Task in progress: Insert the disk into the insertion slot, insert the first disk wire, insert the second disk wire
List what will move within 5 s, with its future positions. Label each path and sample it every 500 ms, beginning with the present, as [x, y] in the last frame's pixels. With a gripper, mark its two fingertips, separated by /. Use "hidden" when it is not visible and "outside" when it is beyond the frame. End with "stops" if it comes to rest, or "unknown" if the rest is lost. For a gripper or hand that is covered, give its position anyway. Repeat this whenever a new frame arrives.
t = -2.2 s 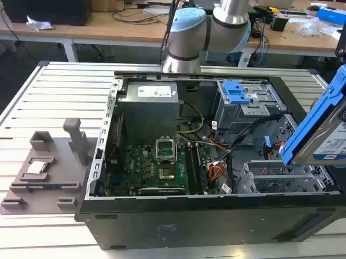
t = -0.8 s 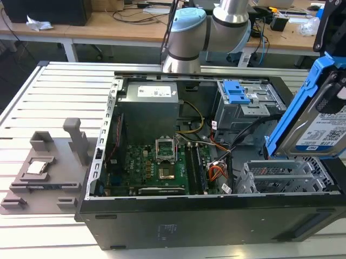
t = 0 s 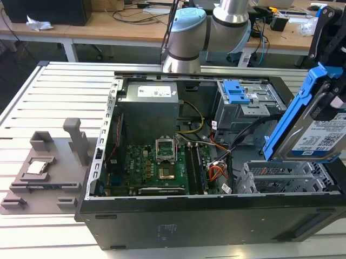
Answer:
hard disk in blue caddy: [325, 119] [323, 122] [321, 124] [318, 127] [316, 130] [313, 133] [310, 135] [307, 136] [304, 138] [301, 139] [299, 140]
gripper: [311, 100]/[322, 114] [309, 103]/[320, 117] [307, 106]/[318, 120] [305, 109]/[315, 123] [303, 112]/[313, 126] [301, 115]/[311, 129] [299, 119]/[309, 133] [295, 119]/[304, 133] [291, 121]/[299, 134] [288, 123]/[297, 137] [286, 123]/[294, 137]

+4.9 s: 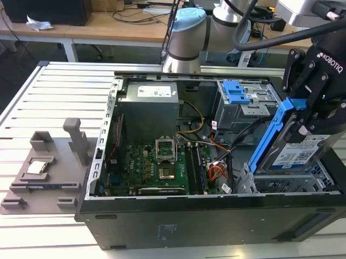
hard disk in blue caddy: [299, 140] [298, 142] [296, 145] [295, 147] [294, 148] [293, 150] [292, 151] [290, 153] [280, 169] [273, 179] [273, 179]
gripper: [286, 123]/[295, 137] [285, 125]/[293, 138] [283, 128]/[291, 142] [281, 130]/[289, 144] [281, 131]/[289, 145] [280, 133]/[288, 146] [279, 135]/[286, 148] [278, 137]/[285, 150] [277, 135]/[286, 151] [277, 135]/[286, 152] [281, 143]/[281, 144]

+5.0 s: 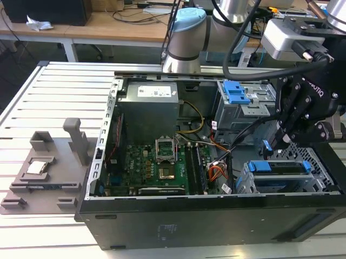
gripper: [281, 143]/[281, 144] [281, 143]/[281, 144] [281, 143]/[281, 144] [287, 143]/[287, 143] [294, 140]/[294, 141] [301, 134]/[301, 134] [305, 131]/[305, 132] [309, 130]/[310, 130] [308, 132]/[309, 132] [306, 135]/[306, 135] [306, 136]/[306, 136]

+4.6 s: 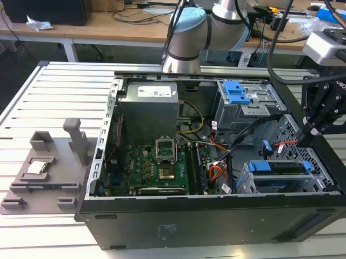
gripper: [305, 136]/[306, 136] [306, 136]/[306, 136] [305, 136]/[305, 136] [303, 134]/[307, 139] [300, 131]/[309, 141] [299, 133]/[307, 142] [300, 135]/[308, 145] [303, 139]/[306, 142] stops

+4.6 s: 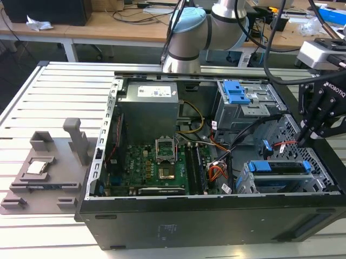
black power connector with red wires: [302, 144] [298, 145] [294, 146] [290, 147] [286, 148] [286, 150] [286, 152] stops
gripper: [304, 139]/[306, 142] [303, 137]/[306, 140] [294, 138]/[297, 140] [287, 138]/[289, 141] [288, 142]/[290, 145] [289, 145]/[291, 148] stops

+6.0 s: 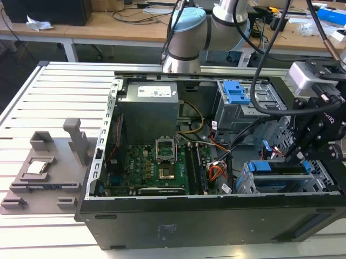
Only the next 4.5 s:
gripper: [293, 154]/[294, 157] [292, 156]/[294, 159] [292, 157]/[294, 160] [292, 157]/[293, 161] [291, 155]/[294, 162] [296, 149]/[299, 156] [298, 145]/[302, 151] [300, 147]/[300, 147] stops

